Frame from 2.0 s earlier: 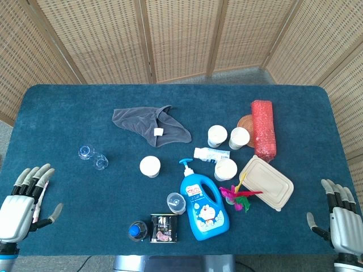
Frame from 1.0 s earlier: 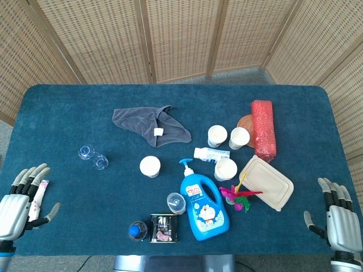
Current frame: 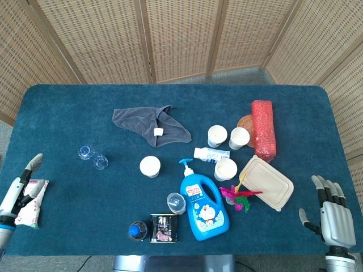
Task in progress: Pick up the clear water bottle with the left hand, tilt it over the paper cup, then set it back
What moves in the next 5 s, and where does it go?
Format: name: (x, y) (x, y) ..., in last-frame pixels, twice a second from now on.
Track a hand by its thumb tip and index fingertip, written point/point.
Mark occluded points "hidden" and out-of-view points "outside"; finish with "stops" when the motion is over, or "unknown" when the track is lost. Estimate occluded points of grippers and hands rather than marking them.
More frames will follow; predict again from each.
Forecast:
clear water bottle: (94, 158) (94, 158) (94, 158) (94, 158) (94, 158) (94, 157) (97, 159) (95, 159) (89, 151) (96, 147) (105, 146)
left robot hand: (43, 181)/(41, 155) (59, 173)/(53, 147) (74, 169)/(67, 143) (85, 165)/(78, 140) (92, 163)/(87, 138) (94, 162)/(90, 137) (99, 160)/(101, 141) (100, 160)/(104, 149) (95, 158)/(100, 143) (103, 154)/(108, 137) (111, 153)/(118, 137)
right robot hand: (301, 209)/(313, 176) (303, 210)/(316, 176) (306, 210)/(319, 177) (304, 210)/(317, 176) (309, 212)/(323, 179) (311, 213)/(326, 180) (314, 214)/(329, 181) stops

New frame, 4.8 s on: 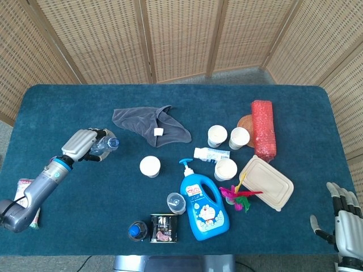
clear water bottle: (102, 146) (111, 147) (115, 149) (120, 150) (124, 151) (124, 150) (122, 149) (122, 148) (124, 146) stops
left robot hand: (108, 152)/(115, 137) (115, 154)/(122, 139) (118, 156)/(126, 141) (121, 157)/(130, 142) (126, 157)/(136, 143) (127, 158)/(138, 144) (126, 159)/(138, 145) (127, 158)/(139, 146) (128, 157)/(141, 145) stops
right robot hand: (313, 216)/(328, 183) (314, 217)/(330, 184) (315, 217)/(331, 185) (316, 219)/(333, 186) (318, 220)/(335, 188) stops

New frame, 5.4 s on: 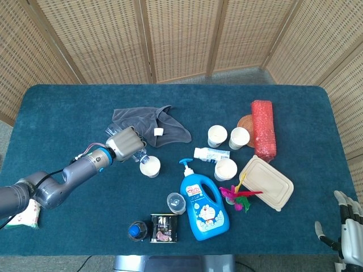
clear water bottle: (126, 143) (127, 143) (128, 142) (127, 143) (125, 147) (122, 151) (115, 153) (87, 159) (68, 165) (71, 167) (82, 168)
left robot hand: (131, 156)/(145, 145) (132, 156)/(147, 146) (133, 156)/(148, 146) (132, 157)/(146, 146) (129, 159)/(142, 147) (126, 161)/(136, 146) (120, 160)/(125, 143) (93, 164)/(99, 150) (72, 168)/(80, 157) (74, 169)/(82, 159) (85, 170)/(93, 160)
right robot hand: (317, 222)/(335, 192) (317, 222)/(335, 192) (317, 222)/(336, 192) (316, 222)/(335, 192) (315, 222)/(333, 191) (313, 220)/(330, 189) (307, 217)/(323, 185) (301, 213)/(314, 181) (297, 212)/(310, 179) (297, 212)/(311, 179) (300, 212)/(314, 180)

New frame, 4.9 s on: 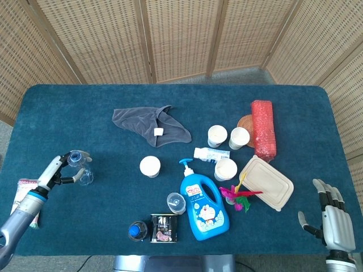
clear water bottle: (81, 167) (86, 170) (85, 173) (85, 175) (86, 175) (87, 175) (88, 174) (90, 173) (91, 173) stops
left robot hand: (83, 169)/(91, 160) (89, 172)/(96, 163) (89, 174)/(96, 165) (87, 174)/(94, 165) (87, 174)/(93, 164) (86, 174)/(93, 163) (88, 173)/(93, 161) (90, 173)/(94, 159) (91, 173)/(95, 158) (92, 173)/(96, 155) (94, 173)/(97, 153)

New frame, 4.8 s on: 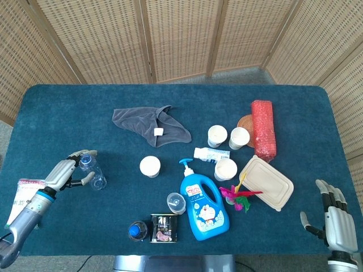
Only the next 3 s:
left robot hand: (94, 173)/(96, 154) (95, 174)/(98, 153) (93, 175)/(96, 152) (90, 176)/(93, 154) (82, 179)/(86, 156) (69, 182)/(74, 156) (59, 185)/(60, 154)

